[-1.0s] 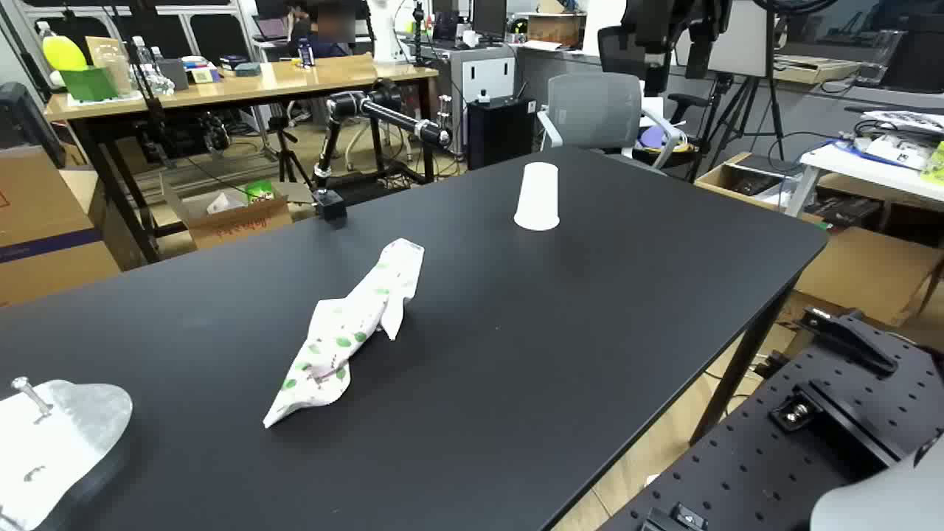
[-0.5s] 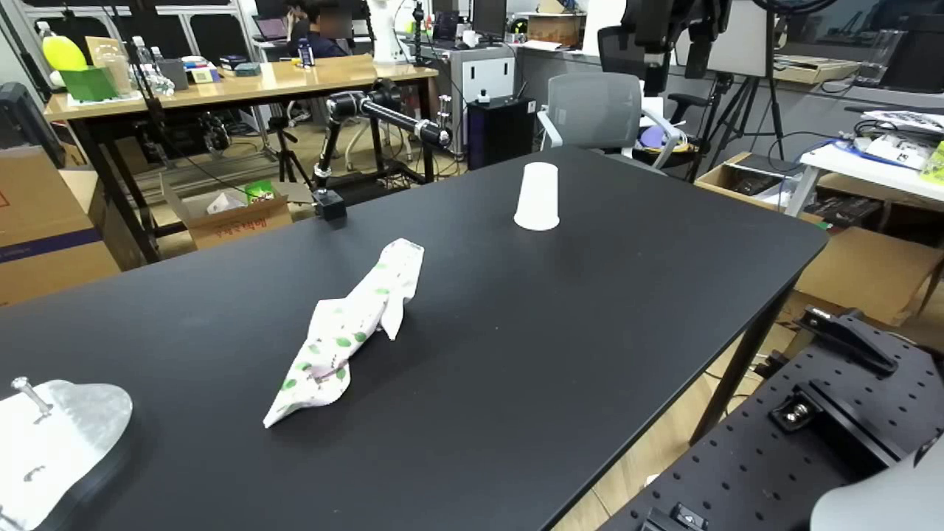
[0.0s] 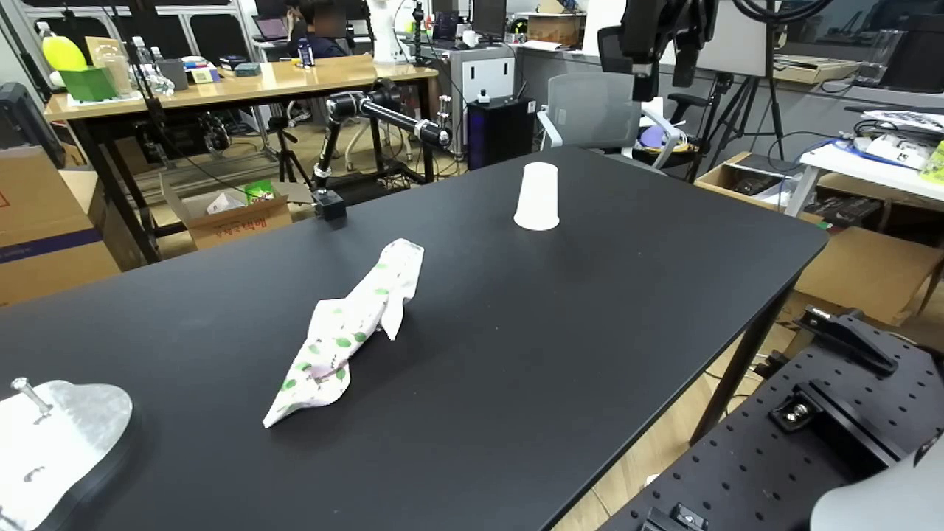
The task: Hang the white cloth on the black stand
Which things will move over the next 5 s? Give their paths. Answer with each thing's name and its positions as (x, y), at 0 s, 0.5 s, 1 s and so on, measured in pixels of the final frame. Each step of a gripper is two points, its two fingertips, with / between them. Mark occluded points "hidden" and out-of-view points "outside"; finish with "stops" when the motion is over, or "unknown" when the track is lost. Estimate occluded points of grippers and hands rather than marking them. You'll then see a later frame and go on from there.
white cloth with green leaf print: (348, 330) (348, 330) (348, 330) (348, 330) (348, 330) (347, 331) (360, 325) (394, 274) (439, 179) (449, 97) (453, 97)
black two-finger robot gripper: (643, 100)/(683, 86) (531, 189)/(578, 165) (417, 261)/(484, 232) (400, 285)/(460, 256) (382, 309)/(436, 281) (381, 310)/(410, 293) (395, 287)/(406, 280) (415, 223)/(422, 218) (438, 118)/(445, 113) (444, 28)/(451, 25) (446, 32)/(454, 29)

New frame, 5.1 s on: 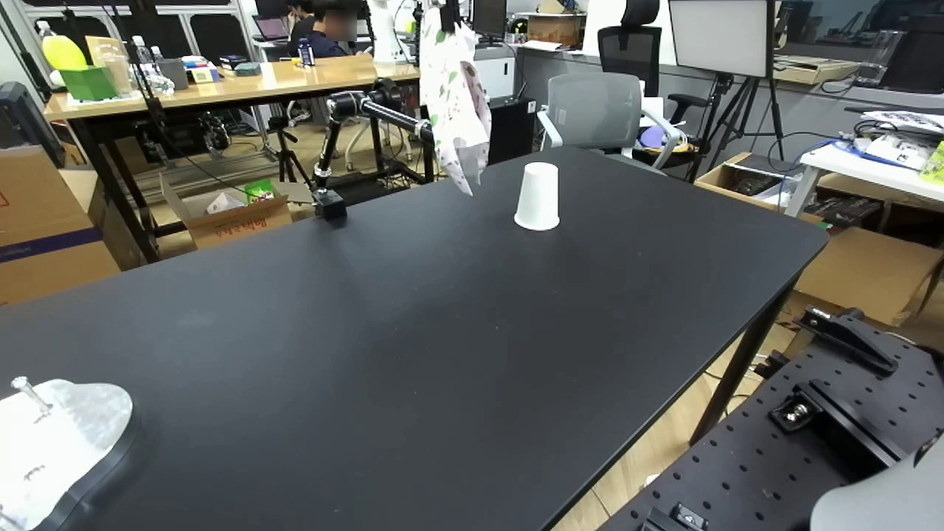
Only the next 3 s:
white cloth with green leaf print: (454, 97) (453, 112) (452, 126) (451, 137) stops
black two-finger robot gripper: (447, 32)/(454, 30) (440, 49)/(448, 46) (434, 66)/(441, 63) (432, 80)/(440, 77) (434, 86)/(448, 86) (420, 75)/(453, 79) (398, 38)/(459, 41)

